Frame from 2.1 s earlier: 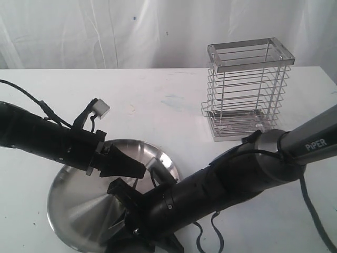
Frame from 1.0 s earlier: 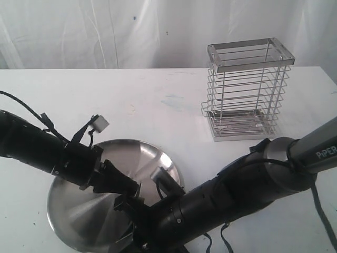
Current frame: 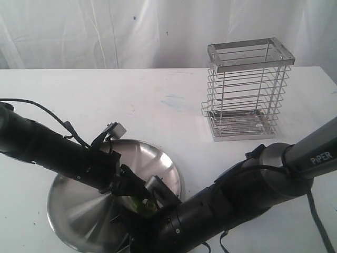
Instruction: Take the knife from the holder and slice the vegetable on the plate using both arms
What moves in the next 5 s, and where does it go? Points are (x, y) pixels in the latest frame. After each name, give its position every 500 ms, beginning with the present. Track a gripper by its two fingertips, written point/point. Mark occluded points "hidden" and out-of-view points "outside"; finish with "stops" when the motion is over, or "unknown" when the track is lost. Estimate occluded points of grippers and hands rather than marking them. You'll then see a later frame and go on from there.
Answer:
black knife: (131, 240) (120, 228) (110, 217) (165, 192) (196, 177) stops
large cucumber piece: (141, 203) (137, 200) (134, 196) (134, 197) (135, 196) (137, 193) (139, 189) (140, 187) (134, 183) (125, 179) (122, 181)
robot's left gripper: (154, 194)/(154, 194) (161, 179)/(162, 179) (131, 144)/(132, 144) (119, 196)/(118, 198) (132, 176)/(127, 198) (139, 174)/(133, 197) (142, 173)/(136, 200) (143, 175)/(138, 198) (144, 177)/(141, 191) (128, 172)/(129, 185) (125, 175)/(126, 187)
robot's right gripper: outside outside (78, 248)/outside (155, 201)/(160, 206) (180, 188)/(185, 193) stops

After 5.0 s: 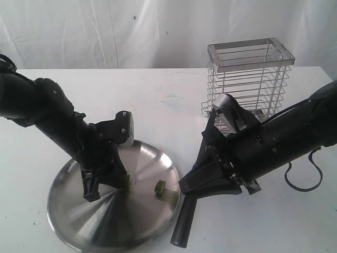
black knife: (196, 177) (196, 177) (170, 188) (136, 204) (120, 209) (133, 196) (101, 202) (140, 183) (154, 184) (159, 199) (156, 218)
large cucumber piece: (122, 181) (122, 182) (121, 185) (121, 188) (121, 189) (121, 189) hidden (121, 189) stops
robot's left gripper: (125, 175)/(126, 187) (124, 175)/(126, 194) (124, 165)/(127, 189) (89, 109)/(90, 110) (81, 120)/(82, 121) (83, 119)/(84, 119) (84, 119)/(85, 119) (93, 133)/(94, 133) (93, 136)/(94, 135) (101, 136)/(102, 136) (125, 93)/(126, 93)
robot's right gripper: (180, 188)/(185, 193) (179, 188)/(185, 192) (179, 188)/(185, 192) (129, 244)/(137, 247) outside (128, 228)/(139, 227) (85, 233)/(97, 235) (138, 212)/(148, 209) (111, 182)/(120, 185) (144, 221)/(154, 221) outside/(160, 252)

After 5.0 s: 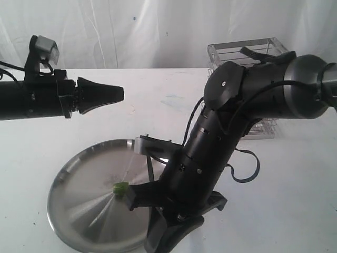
black knife: (155, 219) (134, 216) (127, 189) (117, 159) (114, 157) (111, 170) (109, 189) (110, 213) (110, 222) (115, 225) (116, 222)
robot's left gripper: (126, 97)/(126, 96) (123, 145)/(123, 144) (99, 176)/(99, 176) (112, 210)/(113, 210) (114, 210)/(115, 210) (96, 185)/(97, 185) (87, 110)/(88, 110) (97, 123)/(98, 122) stops
robot's right gripper: outside outside/(133, 252) (115, 215)/(125, 217) (98, 172)/(107, 175) (101, 171)/(110, 174) (123, 171)/(132, 173) (122, 206)/(133, 207) (98, 233)/(109, 235) (97, 242)/(108, 244) (103, 243)/(113, 245) (106, 239)/(116, 241)

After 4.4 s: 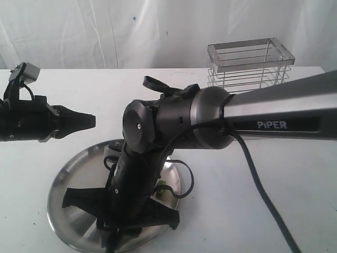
black knife: (114, 226) (116, 223) (117, 220) (118, 217) (116, 215) (115, 219) (117, 221) (117, 221) (117, 220) (117, 220) (120, 219)
robot's left gripper: (96, 122)/(97, 122) (96, 122)/(97, 122) (96, 122)/(97, 122) (97, 122)/(98, 122) (97, 122)/(98, 121) (97, 122)/(98, 121) (100, 120)/(101, 120) (117, 137)/(117, 136) (123, 148)/(123, 147) (140, 172)/(141, 171) (138, 173)/(139, 173)
robot's right gripper: (102, 245)/(113, 247) (106, 239)/(116, 241) (107, 240)/(117, 242) (108, 237)/(118, 238) (103, 233)/(114, 235) (107, 242)/(117, 243) (108, 241)/(118, 243) (107, 239)/(117, 241) stops

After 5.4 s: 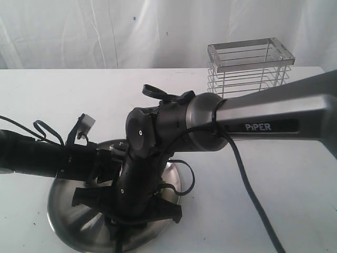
black knife: (121, 219) (130, 217) (130, 217) (138, 223) (147, 228) hidden hidden hidden hidden hidden hidden
robot's left gripper: (138, 176)/(139, 175) (140, 194)/(141, 194) (140, 194)/(141, 194) (147, 192)/(148, 191) (150, 189)/(151, 189) (139, 155)/(140, 155) (127, 136)/(128, 135) (122, 138)/(123, 137) (123, 151)/(123, 150) (124, 182)/(124, 181) (127, 178)/(128, 177)
robot's right gripper: (110, 239)/(120, 240) (118, 243)/(128, 245) (118, 246)/(129, 247) outside outside outside outside outside outside outside outside

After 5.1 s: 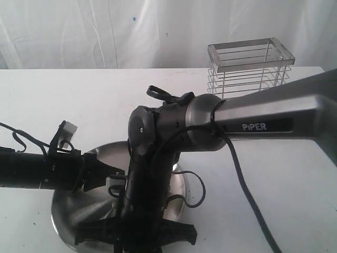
robot's left gripper: (127, 178)/(127, 177) (127, 177)/(127, 176) (134, 200)/(135, 200) (134, 211)/(135, 211) (133, 211)/(134, 211) (135, 208)/(136, 207) (137, 205)/(138, 205) (128, 222)/(129, 221) (127, 223)/(128, 222) (128, 220)/(129, 219) (125, 229)/(127, 227)
robot's right gripper: outside outside outside outside outside outside outside outside outside outside (106, 252)/outside

